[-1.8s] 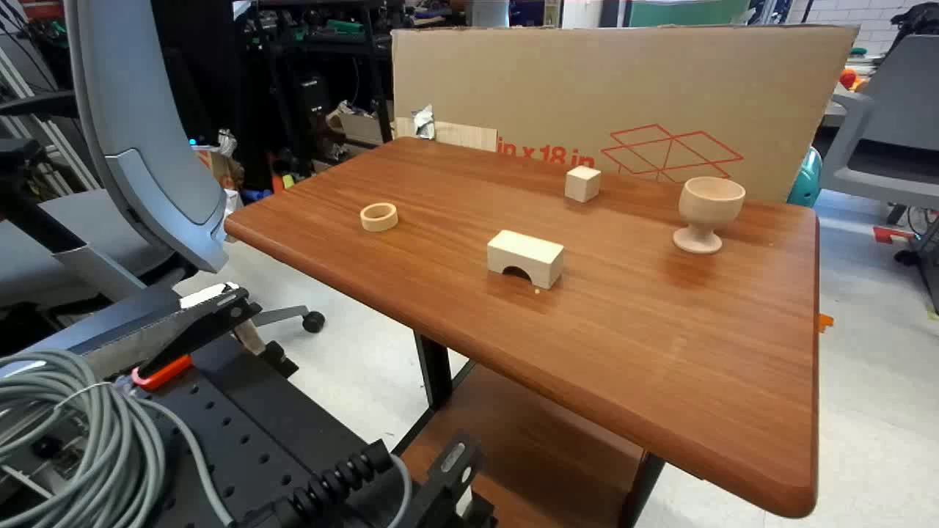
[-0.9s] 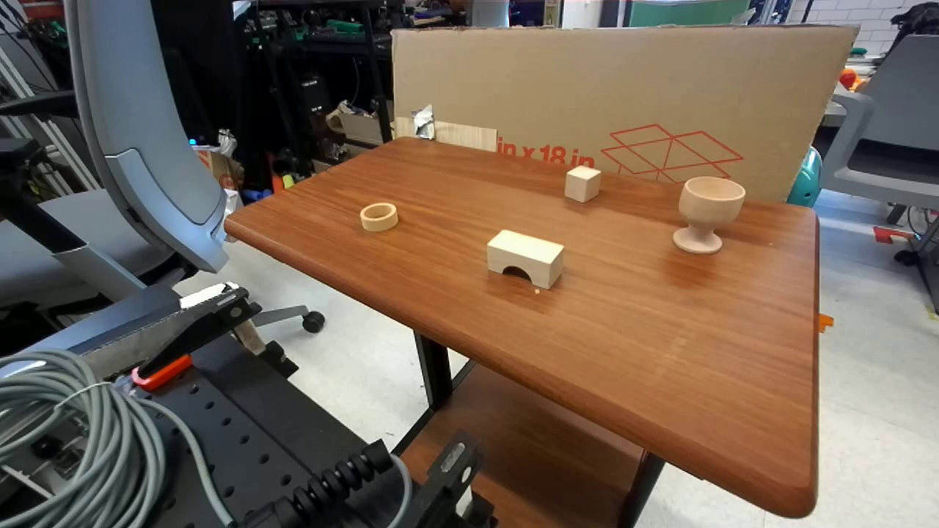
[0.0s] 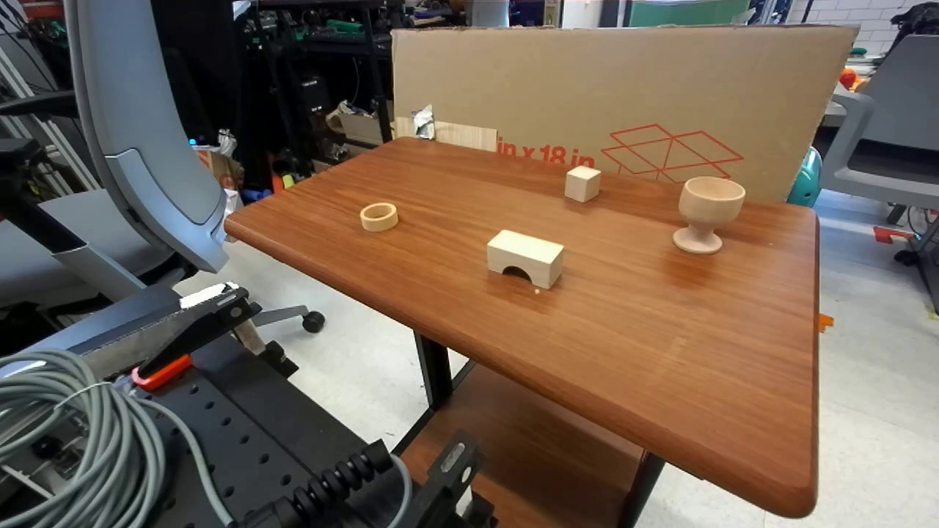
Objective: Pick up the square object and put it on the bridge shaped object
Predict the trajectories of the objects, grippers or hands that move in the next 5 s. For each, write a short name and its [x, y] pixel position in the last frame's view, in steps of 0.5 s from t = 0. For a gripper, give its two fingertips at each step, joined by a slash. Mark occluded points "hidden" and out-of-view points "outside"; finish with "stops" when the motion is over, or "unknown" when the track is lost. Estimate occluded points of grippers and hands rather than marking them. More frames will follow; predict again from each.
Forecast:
gripper: outside outside outside outside outside outside outside outside outside [662, 52]/[566, 47] [650, 130]/[568, 117]

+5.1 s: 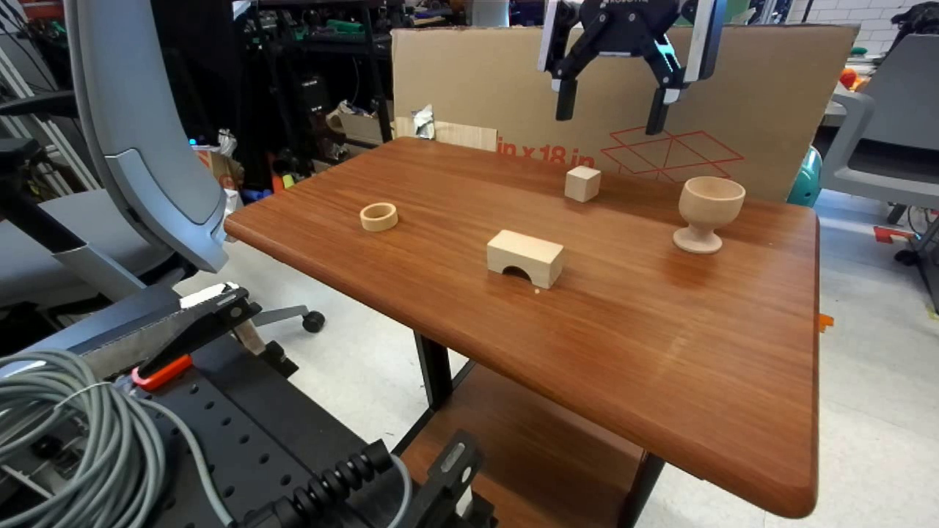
small wooden cube: [582, 183] [582, 183] [582, 183] [582, 183] [581, 180] [573, 153] [543, 150] [511, 148] [525, 176] [546, 213] [531, 219]
gripper: [648, 136]/[567, 122] [642, 159]/[565, 145] [637, 173]/[563, 161] [621, 187]/[554, 176] [590, 189]/[561, 185] [581, 162]/[556, 159] [561, 105]/[527, 101] [521, 151]/[485, 145] [534, 186]/[498, 179] [564, 225]/[527, 220] [546, 230]/[510, 226]

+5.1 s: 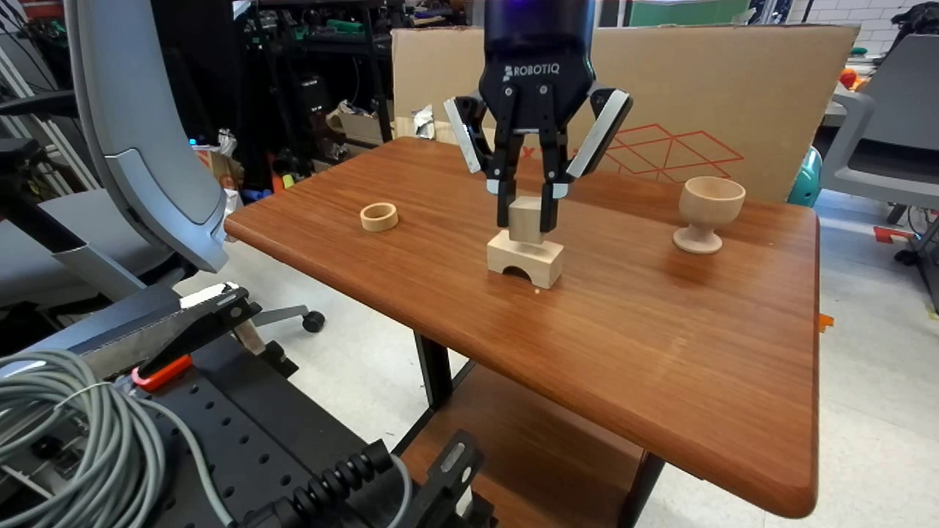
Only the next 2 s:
gripper: [544, 230]/[509, 225] [543, 233]/[506, 229] [570, 226]/[482, 216] [544, 129]/[440, 131] [461, 74]/[350, 86]

